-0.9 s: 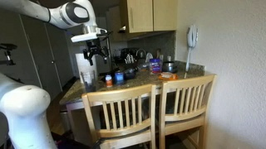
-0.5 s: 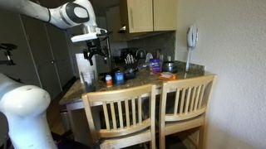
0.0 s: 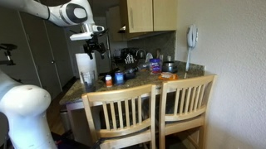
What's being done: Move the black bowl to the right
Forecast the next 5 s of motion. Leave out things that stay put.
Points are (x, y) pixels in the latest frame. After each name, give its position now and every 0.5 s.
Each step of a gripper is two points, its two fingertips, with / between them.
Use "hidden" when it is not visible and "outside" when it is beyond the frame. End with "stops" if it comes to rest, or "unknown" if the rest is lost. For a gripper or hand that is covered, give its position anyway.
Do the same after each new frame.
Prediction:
gripper: (103, 58)/(93, 59) (103, 55)/(96, 55) (115, 60)/(109, 61) (119, 63)/(114, 64) (119, 62)/(115, 62) (118, 65)/(112, 65) (117, 66)/(112, 66) (116, 66)/(111, 67) (117, 69)/(113, 70) (119, 70)/(115, 71) (118, 70)/(117, 70)

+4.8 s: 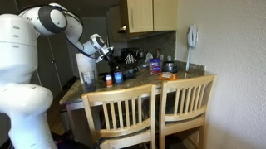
black bowl: (112, 74) (114, 73) (114, 72) (116, 65) (128, 55) (139, 58) (144, 66) (143, 70) (144, 74) (145, 79) (145, 79)
gripper: (119, 70)/(116, 71) (118, 70)/(117, 70) (117, 69)/(117, 69) (117, 62)/(117, 62) (125, 52)/(125, 52) (138, 55)/(138, 55) (140, 68)/(140, 67) (138, 71)/(138, 70) (137, 73)/(139, 71) (135, 74)/(139, 69) (125, 57)/(127, 51)

